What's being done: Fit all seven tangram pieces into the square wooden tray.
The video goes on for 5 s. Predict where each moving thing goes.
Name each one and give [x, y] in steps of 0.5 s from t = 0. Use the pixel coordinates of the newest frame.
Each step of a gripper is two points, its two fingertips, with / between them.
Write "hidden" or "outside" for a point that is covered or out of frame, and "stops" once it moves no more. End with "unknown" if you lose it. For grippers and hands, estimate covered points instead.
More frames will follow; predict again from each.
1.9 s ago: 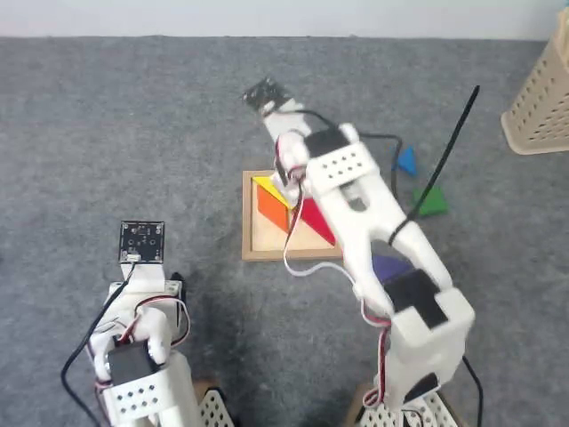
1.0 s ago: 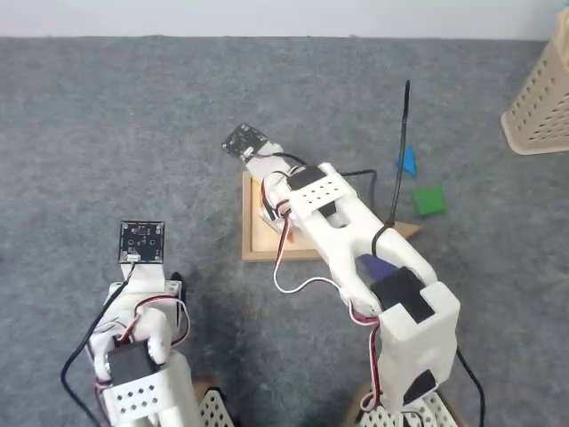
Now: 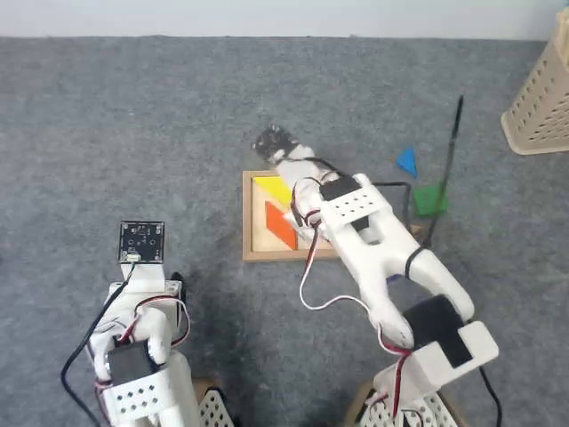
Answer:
orange parallelogram: [281, 225] [287, 229] [293, 233] [301, 239] hidden hidden [305, 240] stops
right gripper: [303, 222]/[309, 217] [301, 227]/[306, 222] [302, 231]/[306, 226] [313, 231]/[319, 226] [301, 230]/[306, 225] [320, 222]/[326, 219] [350, 213]/[357, 211] [390, 221]/[397, 218] [402, 204]/[409, 201] [396, 171]/[403, 169] [390, 157]/[398, 156]

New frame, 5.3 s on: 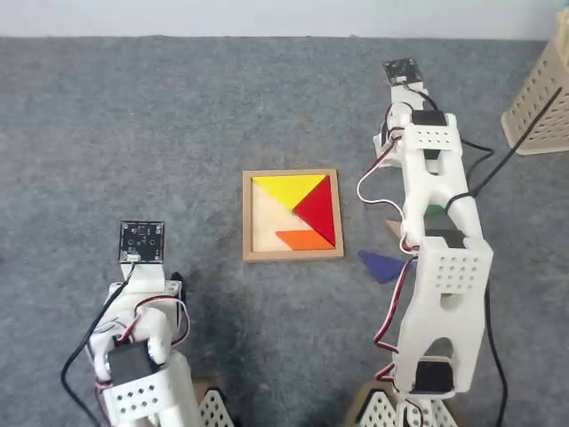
small tan triangle: [403, 229] [403, 229] [403, 229] [403, 229] [403, 229] [403, 232] [403, 239] [403, 245] [403, 245] [403, 245] hidden
small blue triangle: hidden hidden hidden hidden hidden [407, 175] [407, 199] [407, 219] [407, 222] [407, 223] hidden
green square: [430, 201] [430, 201] [430, 201] [430, 201] [430, 201] [430, 204] [430, 212] [429, 218] hidden hidden hidden
right gripper: [396, 156]/[404, 155] [398, 149]/[406, 149] [407, 162]/[415, 161] [408, 157]/[416, 157] [408, 152]/[416, 152] [408, 158]/[416, 158] [409, 179]/[417, 178] [408, 199]/[416, 198] [404, 216]/[412, 214] [401, 234]/[411, 228] [397, 249]/[411, 232]

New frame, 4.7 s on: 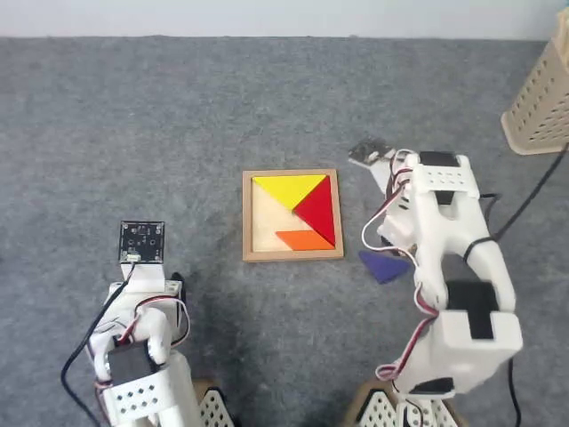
right gripper: [400, 243]/[413, 231] [396, 254]/[411, 232] [389, 248]/[405, 226] [392, 246]/[407, 225] [405, 247]/[414, 223] [400, 248]/[409, 222] [383, 229]/[398, 207] [374, 218]/[392, 199] [376, 219]/[395, 203] stops

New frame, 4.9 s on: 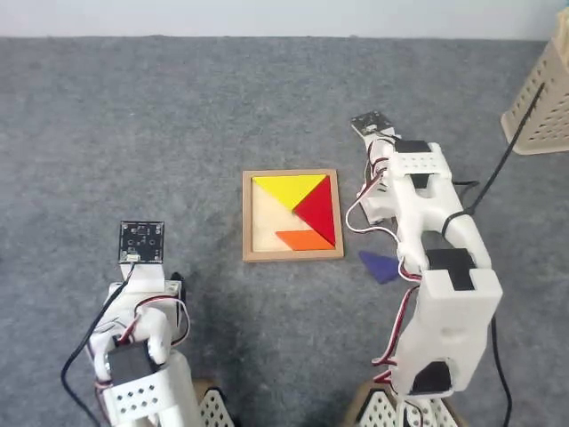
small tan triangle: hidden [383, 210] [387, 213] hidden hidden hidden hidden hidden [386, 198] hidden [383, 196]
right gripper: [380, 221]/[397, 207] [369, 201]/[388, 190] [375, 208]/[393, 197] [379, 213]/[396, 204] [372, 213]/[389, 204] [368, 217]/[386, 208] [365, 216]/[383, 207] [371, 207]/[389, 199] [377, 197]/[396, 190] [369, 191]/[389, 184] [371, 194]/[389, 187]

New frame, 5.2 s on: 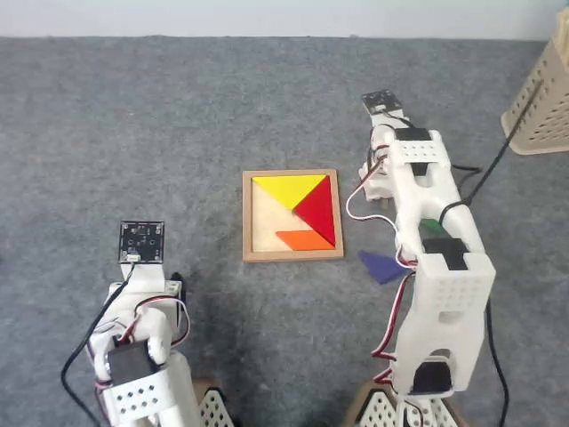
small tan triangle: [383, 196] hidden hidden hidden hidden [286, 218] [289, 223] stops
right gripper: [376, 197]/[393, 190] [358, 197]/[373, 190] [297, 226]/[305, 212] [285, 226]/[292, 212] [288, 219]/[297, 206] [292, 211]/[301, 200] [293, 212]/[300, 204] [291, 216]/[298, 208] [289, 220]/[296, 213] [318, 205]/[326, 199] [376, 197]/[388, 192]

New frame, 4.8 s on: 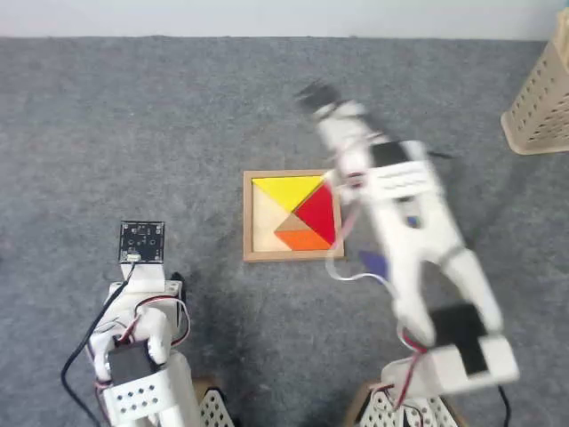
right gripper: [346, 189]/[356, 183] [422, 209]/[437, 205] [424, 208]/[442, 207] [420, 205]/[442, 206] [413, 204]/[439, 205] [410, 205]/[440, 205] [417, 212]/[444, 209] [389, 218]/[413, 210] [336, 221]/[358, 208] [283, 223]/[303, 206] [258, 221]/[278, 201]

